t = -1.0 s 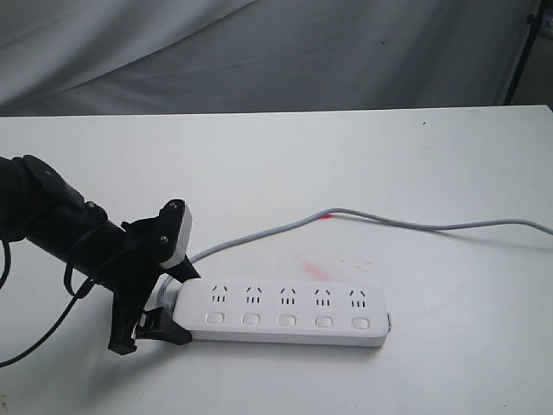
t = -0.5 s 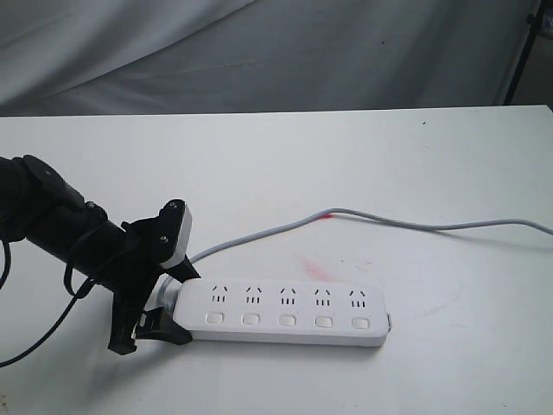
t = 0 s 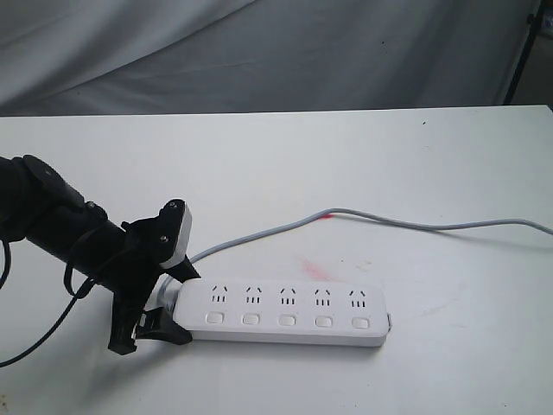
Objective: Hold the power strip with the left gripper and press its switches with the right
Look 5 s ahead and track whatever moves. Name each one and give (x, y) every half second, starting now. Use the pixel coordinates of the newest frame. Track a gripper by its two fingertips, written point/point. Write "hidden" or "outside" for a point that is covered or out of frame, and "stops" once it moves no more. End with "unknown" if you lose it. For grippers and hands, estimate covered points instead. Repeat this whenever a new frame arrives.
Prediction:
robot's left gripper: (202, 268)/(197, 320) (202, 268)/(197, 320) (198, 256)/(196, 323) (145, 117)/(183, 192) outside outside outside outside outside stops

